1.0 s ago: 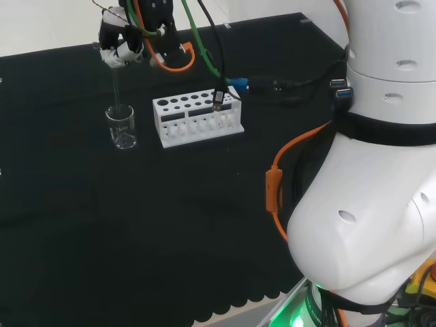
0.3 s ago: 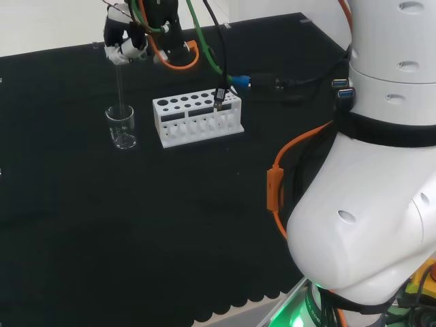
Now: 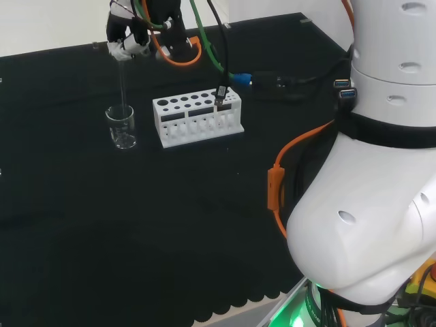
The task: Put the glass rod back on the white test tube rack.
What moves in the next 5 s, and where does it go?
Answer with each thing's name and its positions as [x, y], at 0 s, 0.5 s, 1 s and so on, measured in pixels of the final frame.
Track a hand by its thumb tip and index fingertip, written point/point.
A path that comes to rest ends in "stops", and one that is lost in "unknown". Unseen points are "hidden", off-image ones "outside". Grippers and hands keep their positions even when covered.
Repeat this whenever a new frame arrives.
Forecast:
clear glass rod: [123, 85] [125, 69] [131, 53] [148, 48] [171, 47] [191, 46] [196, 48] [197, 55] [198, 58] [205, 65] [205, 72]
black and white robot hand: [124, 56]/[116, 53] [127, 40]/[120, 37] [133, 22]/[125, 20] [151, 17]/[144, 15] [175, 16]/[168, 14] [196, 16]/[189, 13] [201, 18]/[194, 16] [200, 25]/[193, 22] [202, 29]/[195, 26] [209, 37]/[203, 34] [212, 44]/[206, 42]

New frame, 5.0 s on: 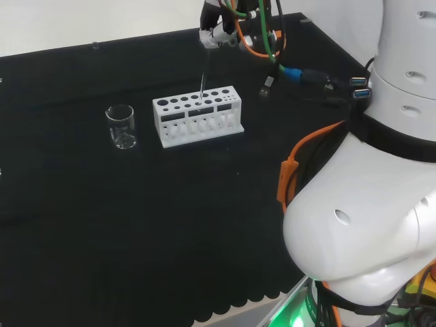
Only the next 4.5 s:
clear glass rod: [205, 72] [200, 76] [196, 80] [197, 83] [198, 86] [199, 89] [200, 89] [196, 89] stops
black and white robot hand: [212, 44]/[206, 42] [205, 48]/[199, 45] [198, 52]/[191, 49] [199, 54]/[193, 52] [201, 57]/[194, 54] [202, 60]/[196, 57] [201, 59]/[195, 50] [202, 60]/[189, 38] [207, 53]/[196, 34] [213, 45]/[202, 29]

